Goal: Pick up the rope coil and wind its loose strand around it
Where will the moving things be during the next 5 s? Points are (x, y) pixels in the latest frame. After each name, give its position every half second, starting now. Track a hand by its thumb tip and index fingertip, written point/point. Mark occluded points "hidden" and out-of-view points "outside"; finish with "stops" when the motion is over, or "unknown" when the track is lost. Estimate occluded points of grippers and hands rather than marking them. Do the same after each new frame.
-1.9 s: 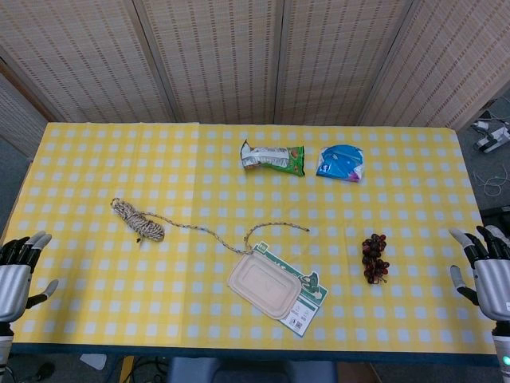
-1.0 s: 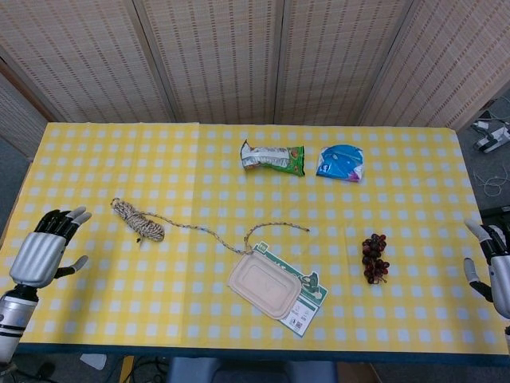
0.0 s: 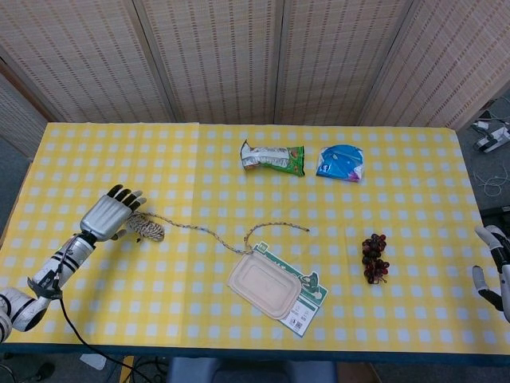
speckled rope coil: (151, 227) (151, 227) (152, 228) (154, 228) (152, 218) (146, 206) (151, 200) (153, 197) (153, 202) (150, 205) (149, 207)
left hand: (126, 231)/(146, 199) (125, 229)/(140, 198) (124, 229)/(139, 205) (124, 231)/(138, 212) (120, 229)/(128, 214) (116, 225)/(124, 215) (122, 221)/(133, 211) (124, 220)/(135, 211) (124, 227)/(134, 218) (121, 230)/(131, 222) (121, 232)/(131, 224)
right hand: (476, 267)/(477, 227) (475, 268)/(476, 229) (475, 269)/(476, 230) (476, 269)/(477, 229) (477, 269)/(477, 229) (453, 263)/(449, 225) (384, 248)/(371, 224) (317, 229)/(304, 212) (292, 228)/(281, 214) (278, 223)/(271, 210) (275, 225)/(268, 212)

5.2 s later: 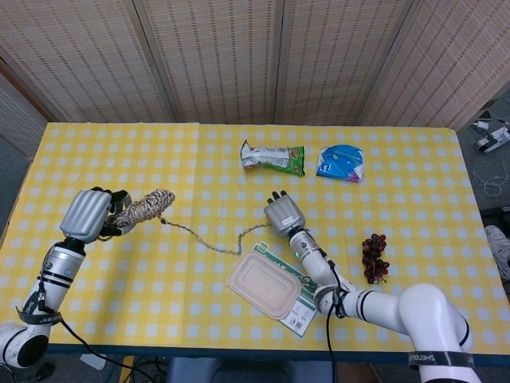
speckled rope coil: (149, 208) (148, 208) (147, 208) (143, 204) (132, 190) (144, 188) (182, 196) (211, 209) (228, 207) (214, 187) (188, 165)
left hand: (121, 233)/(131, 225) (121, 233)/(131, 225) (119, 233)/(130, 225) (115, 228)/(125, 220) (106, 216)/(116, 207) (120, 214)/(129, 205) (160, 220)/(169, 212) (194, 228)/(203, 220) (207, 231)/(217, 224) (192, 217)/(203, 209) (169, 198)/(182, 190)
right hand: (273, 225)/(267, 213) (273, 225)/(268, 217) (273, 225)/(270, 220) (273, 224)/(271, 220) (275, 223)/(272, 219) (255, 232)/(248, 225) (218, 222)/(211, 215) (216, 190)/(210, 182) (237, 168)/(230, 161) (270, 171)/(264, 164) (289, 191)/(284, 184)

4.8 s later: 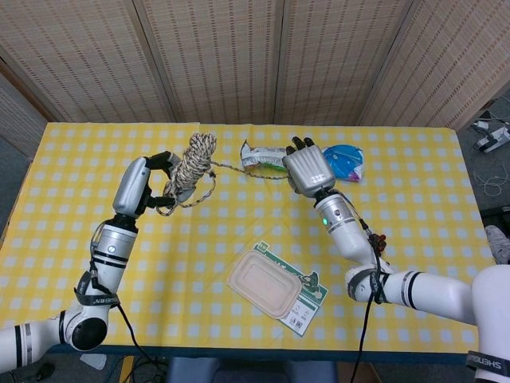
speckled rope coil: (194, 168) (179, 161) (169, 159) (174, 172) (191, 196) (207, 214) (219, 216) (208, 199) (194, 181) (184, 174) (179, 174)
left hand: (175, 202)/(188, 194) (162, 192)/(173, 184) (153, 188)/(162, 180) (157, 199)/(164, 191) (176, 219)/(182, 210) (191, 234)/(198, 226) (196, 237)/(205, 230) (185, 226)/(195, 218) (173, 211)/(185, 202) (164, 203)/(175, 194) (161, 201)/(171, 192)
right hand: (292, 180)/(287, 172) (285, 209)/(279, 202) (267, 233)/(261, 226) (233, 238)/(227, 232) (204, 227)/(198, 219) (205, 201)/(198, 194) (225, 182)/(218, 174) (251, 177)/(245, 169) (265, 192)/(259, 184) (268, 208)/(263, 201) (257, 220)/(251, 213)

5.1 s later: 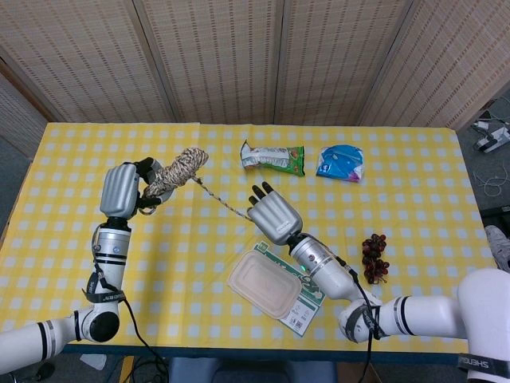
speckled rope coil: (178, 174) (188, 184) (195, 200) (202, 206) (202, 209) (202, 211) (204, 212) (206, 212) (206, 210) (198, 199) (180, 192)
left hand: (160, 201)/(170, 192) (171, 210)/(178, 202) (182, 222)/(189, 213) (188, 228)/(196, 219) (189, 229)/(197, 221) (190, 232)/(199, 223) (191, 233)/(200, 224) (192, 233)/(201, 225) (190, 231)/(199, 223) (178, 224)/(186, 215) (162, 219)/(171, 210)
right hand: (254, 222)/(249, 215) (221, 218)/(215, 212) (205, 204)/(199, 197) (208, 199)/(200, 191) (209, 215)/(197, 200) (209, 211)/(199, 196) (215, 199)/(203, 177) (215, 190)/(197, 149) (214, 183)/(194, 130) (269, 183)/(253, 127) (354, 214)/(342, 167)

